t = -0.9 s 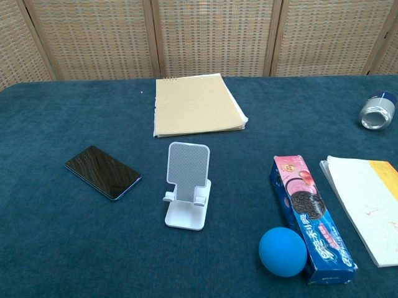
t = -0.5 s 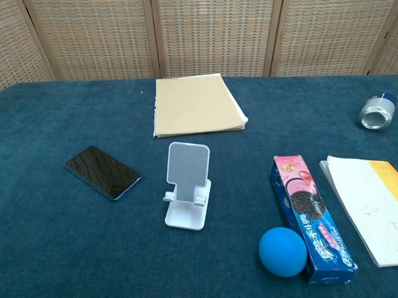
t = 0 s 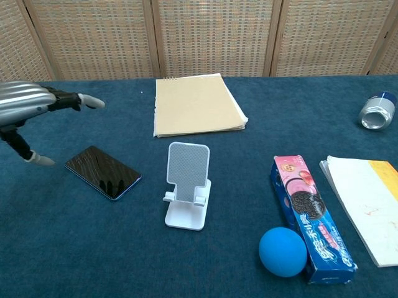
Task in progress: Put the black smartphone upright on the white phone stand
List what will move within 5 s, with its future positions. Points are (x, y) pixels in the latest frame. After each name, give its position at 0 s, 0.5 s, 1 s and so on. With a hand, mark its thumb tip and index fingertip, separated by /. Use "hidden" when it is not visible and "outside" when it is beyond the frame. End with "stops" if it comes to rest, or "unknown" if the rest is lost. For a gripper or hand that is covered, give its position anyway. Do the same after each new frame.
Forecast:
black smartphone: (103, 172) (103, 172) (103, 172) (103, 172) (102, 172) (101, 157) (109, 108) (157, 99) (173, 123) (181, 139) (186, 151)
silver robot hand: (53, 163)/(103, 105) (75, 177)/(120, 141) (84, 184)/(127, 158) (86, 188)/(127, 163) (87, 189)/(125, 165) (89, 175)/(125, 149) (95, 124)/(139, 98) (138, 119)/(187, 116) (153, 149)/(201, 153) (159, 167)/(208, 175) (164, 179)/(212, 189)

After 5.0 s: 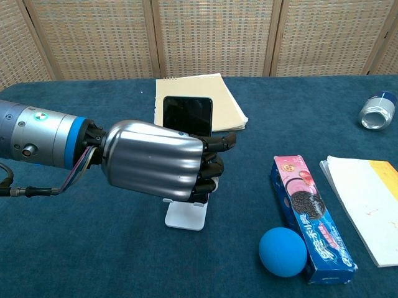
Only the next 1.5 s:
silver robot hand: (164, 179)/(212, 189) (162, 175)/(243, 186) (123, 86)/(221, 39) outside

